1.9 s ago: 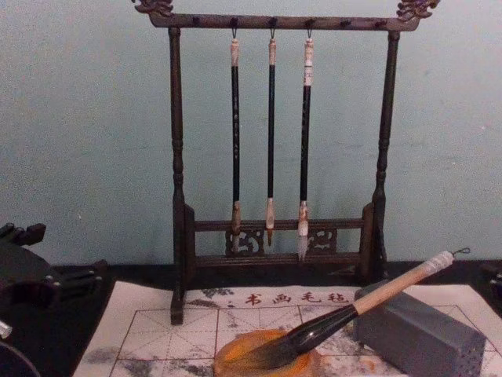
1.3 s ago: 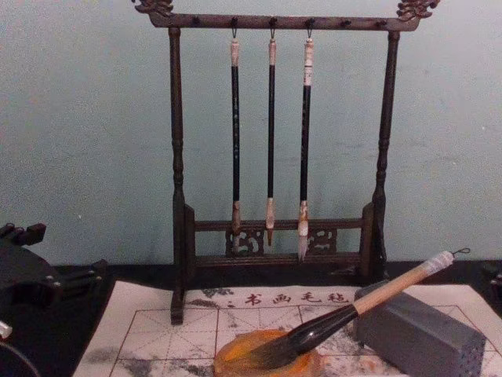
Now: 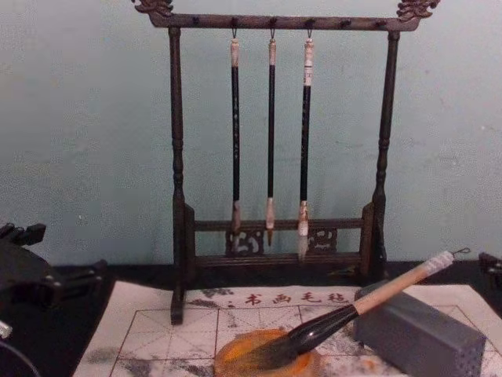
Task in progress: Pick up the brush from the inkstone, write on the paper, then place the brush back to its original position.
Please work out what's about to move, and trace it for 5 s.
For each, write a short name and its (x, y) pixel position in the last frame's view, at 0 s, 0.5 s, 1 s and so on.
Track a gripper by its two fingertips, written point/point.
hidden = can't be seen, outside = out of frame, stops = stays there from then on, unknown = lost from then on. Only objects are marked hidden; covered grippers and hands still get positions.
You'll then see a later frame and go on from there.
robot's right gripper: (486, 258)/outside (476, 254)/outside (456, 252)/outside (444, 236)/(474, 279) (437, 234)/(464, 280) (437, 234)/(465, 280) (437, 235)/(461, 284) (430, 231)/(451, 282) (422, 231)/(441, 283) (420, 230)/(438, 282) (416, 230)/(433, 282)

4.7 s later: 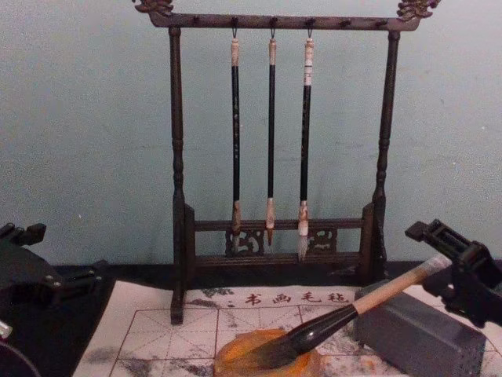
large calligraphy brush with wooden handle: (339, 317) (339, 317) (339, 317) (339, 317) (339, 317) (339, 317) (339, 317) (338, 316) (338, 315) (339, 311) (344, 293)
robot's right gripper: (417, 230)/(435, 281) (416, 230)/(433, 282) (416, 230)/(433, 281) (414, 231)/(432, 283) (413, 228)/(431, 280) (413, 228)/(431, 280) (413, 232)/(429, 276) (418, 245)/(425, 265) (421, 250)/(425, 261) (421, 250)/(425, 261) (430, 234)/(432, 245)

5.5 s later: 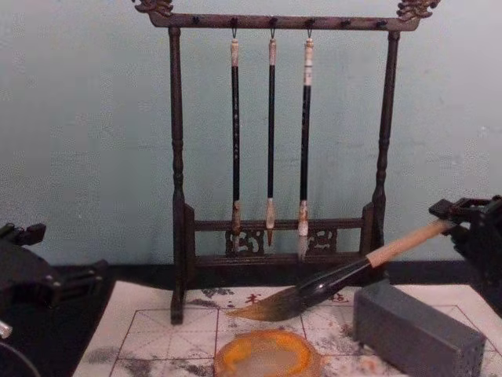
large calligraphy brush with wooden handle: (351, 271) (353, 269) (349, 279) (341, 295) (336, 329) (330, 371) (323, 375) (311, 375) (312, 375) (320, 375) (333, 375)
robot's right gripper: (441, 209)/(443, 220) (446, 201)/(448, 212) (439, 194)/(441, 205) (419, 199)/(420, 211) (399, 219)/(400, 230) (379, 247)/(381, 257) (367, 256)/(369, 264) (350, 261)/(352, 268) (341, 271)/(344, 277) (351, 267)/(354, 272) (368, 261)/(371, 267)

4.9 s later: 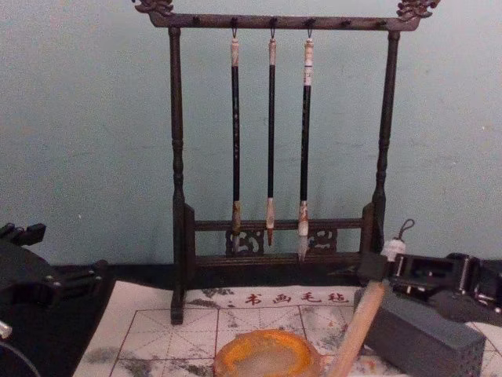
large calligraphy brush with wooden handle: (330, 375) (343, 375) (355, 346) (354, 325) (352, 304) (349, 298) (347, 295) (342, 302) (341, 309) (343, 313) (344, 315)
robot's right gripper: (365, 262)/(368, 267) (383, 256)/(385, 263) (404, 228)/(406, 235) (408, 220)/(411, 228) (419, 208)/(423, 217) (424, 212)/(429, 221) (421, 213)/(427, 221) (418, 224)/(424, 233) (419, 233)/(425, 242) (425, 247)/(431, 256) (426, 250)/(432, 260)

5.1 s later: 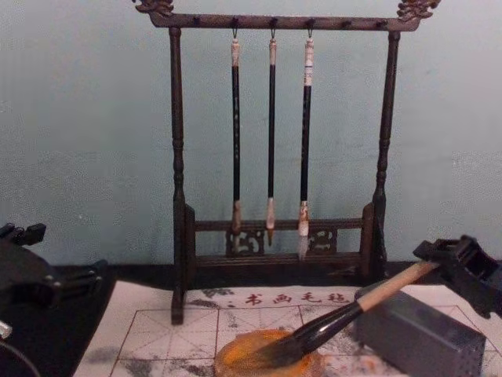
robot's right gripper: (426, 250)/(432, 260) (426, 250)/(432, 260) (419, 241)/(435, 267) (413, 230)/(442, 277) (425, 224)/(456, 271) (476, 232)/outside outside outside stops

